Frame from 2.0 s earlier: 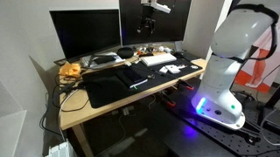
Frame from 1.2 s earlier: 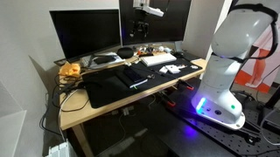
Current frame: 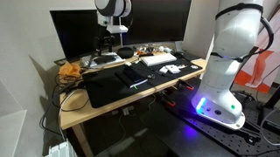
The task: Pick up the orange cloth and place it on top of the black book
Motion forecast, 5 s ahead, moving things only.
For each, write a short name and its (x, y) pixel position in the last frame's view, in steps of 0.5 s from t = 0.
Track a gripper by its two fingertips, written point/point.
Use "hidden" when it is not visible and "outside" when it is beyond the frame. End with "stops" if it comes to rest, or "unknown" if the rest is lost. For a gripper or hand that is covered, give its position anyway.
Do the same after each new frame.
gripper: (110, 52)/(100, 55) (104, 55)/(94, 58) (99, 56)/(90, 60) (93, 61)/(84, 66) (93, 65)/(84, 70) (89, 67)/(79, 73) (88, 68)/(78, 74) (87, 68)/(77, 74) (82, 69)/(72, 74) (76, 71)/(71, 74) (73, 71)/(73, 71)

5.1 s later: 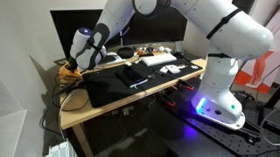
orange cloth: (70, 71) (70, 70) (72, 70) (75, 73) (77, 73) (76, 69) (74, 65) (73, 59) (70, 61) (74, 57) (79, 54)
gripper: (73, 71)/(72, 71) (74, 69)/(74, 69) (79, 67)/(79, 67) (80, 65)/(79, 65) (76, 59)/(76, 59) (70, 49)/(70, 49) (68, 39)/(67, 39) (63, 32)/(63, 32) (61, 34)/(60, 34) (62, 31)/(62, 31) (69, 24)/(69, 24)

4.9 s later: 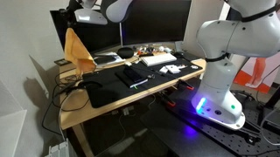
orange cloth: (78, 54) (82, 57) (85, 60) (86, 59) (88, 58) (93, 59) (98, 59) (104, 60) (110, 60) (116, 61) (121, 62)
gripper: (69, 25)/(68, 25) (73, 25)/(73, 24) (77, 30)/(77, 30) (77, 30)/(77, 30) (85, 26)/(85, 26) (94, 28)/(94, 28) (94, 34)/(94, 34) (94, 37)/(94, 37) (103, 35)/(103, 35) (117, 34)/(117, 34) (123, 36)/(123, 36)

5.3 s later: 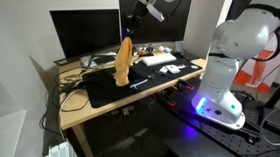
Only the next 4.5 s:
orange cloth: (123, 62) (128, 63) (131, 65) (133, 65) (135, 65) (134, 68) (133, 72) stops
gripper: (127, 36)/(127, 36) (134, 38)/(134, 38) (138, 42)/(138, 42) (141, 40)/(141, 40) (142, 41)/(142, 41) (143, 47)/(143, 47) (148, 52)/(148, 52) (150, 54)/(146, 56) (148, 50)/(138, 52) (142, 47)/(131, 48)

